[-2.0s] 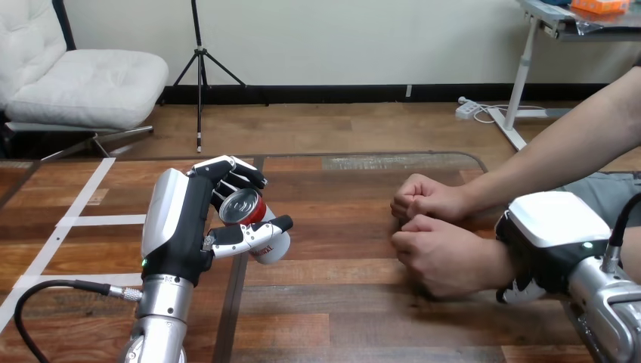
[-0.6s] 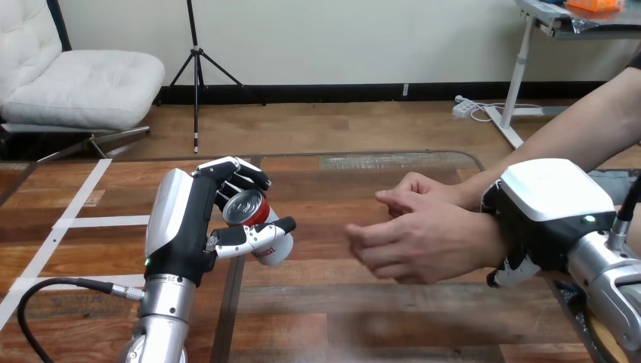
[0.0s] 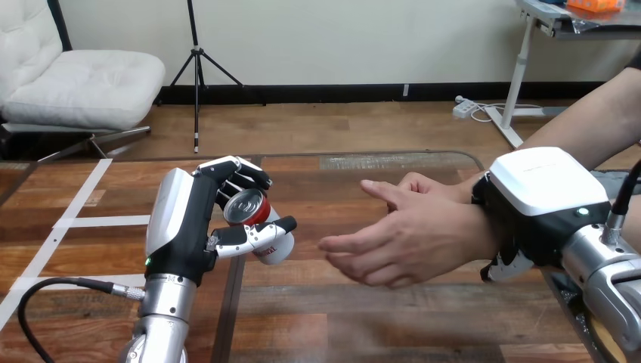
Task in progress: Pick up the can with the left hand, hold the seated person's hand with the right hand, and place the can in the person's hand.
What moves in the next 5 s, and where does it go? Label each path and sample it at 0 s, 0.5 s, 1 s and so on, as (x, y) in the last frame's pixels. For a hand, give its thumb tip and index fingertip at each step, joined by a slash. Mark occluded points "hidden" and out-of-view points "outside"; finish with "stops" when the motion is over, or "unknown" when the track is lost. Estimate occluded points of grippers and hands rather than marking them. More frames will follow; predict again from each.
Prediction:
human hand on the left: (362, 183)/(319, 245) (357, 185)/(312, 253) (355, 185)/(309, 254) (352, 185)/(306, 256) (352, 181)/(304, 252) (351, 185)/(304, 255) (350, 187)/(304, 255) (349, 189)/(304, 255) (349, 192)/(303, 255) (346, 195)/(302, 255) (344, 198)/(301, 256)

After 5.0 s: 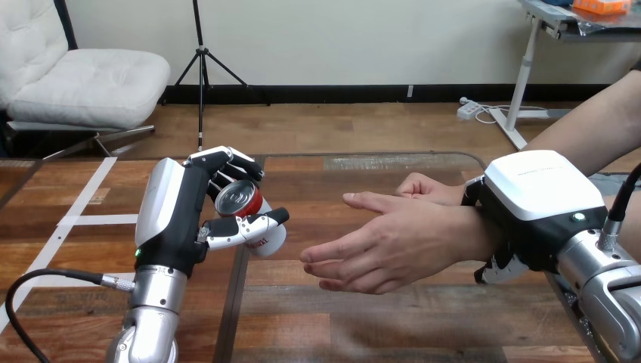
red and white can: (250, 219) (250, 219) (250, 219) (252, 221) (267, 221) (282, 222) (296, 223) (308, 224) (316, 224) stops
left robot hand: (286, 214)/(261, 175) (286, 214)/(261, 175) (286, 214)/(261, 175) (288, 216)/(263, 178) (302, 218)/(278, 179) (316, 220)/(293, 180) (330, 223)/(309, 181) (343, 225)/(322, 183) (351, 227)/(331, 184) (353, 227)/(333, 183) (357, 228)/(337, 183)
right robot hand: (478, 277)/(466, 203) (477, 275)/(466, 202) (477, 275)/(466, 202) (477, 275)/(466, 202) (476, 275)/(465, 202) (475, 275)/(464, 202) (474, 276)/(463, 203) (470, 275)/(458, 203) (466, 273)/(454, 203) (462, 273)/(449, 203) (454, 274)/(440, 205)
human hand on the left: (344, 198)/(301, 256) (343, 194)/(299, 256) (343, 193)/(299, 256) (343, 193)/(299, 256) (342, 196)/(298, 259) (341, 200)/(296, 262) (340, 204)/(294, 265) (338, 209)/(292, 266) (336, 212)/(292, 264) (332, 212)/(295, 256) (333, 215)/(298, 254)

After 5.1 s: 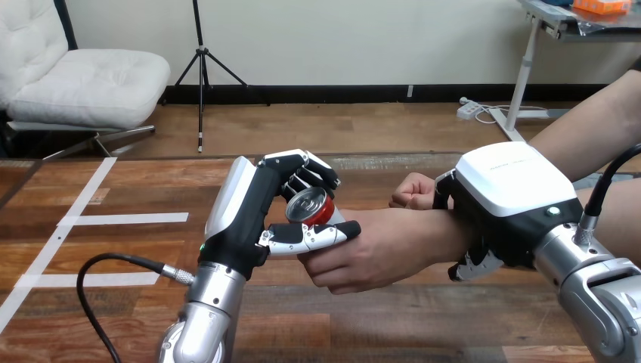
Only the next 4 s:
left robot hand: (358, 229)/(338, 183) (358, 229)/(338, 183) (358, 229)/(338, 183) (358, 230)/(340, 182) (359, 230)/(342, 180) (358, 231)/(348, 158) (356, 236)/(340, 155) (355, 241)/(332, 151) (355, 245)/(327, 149)

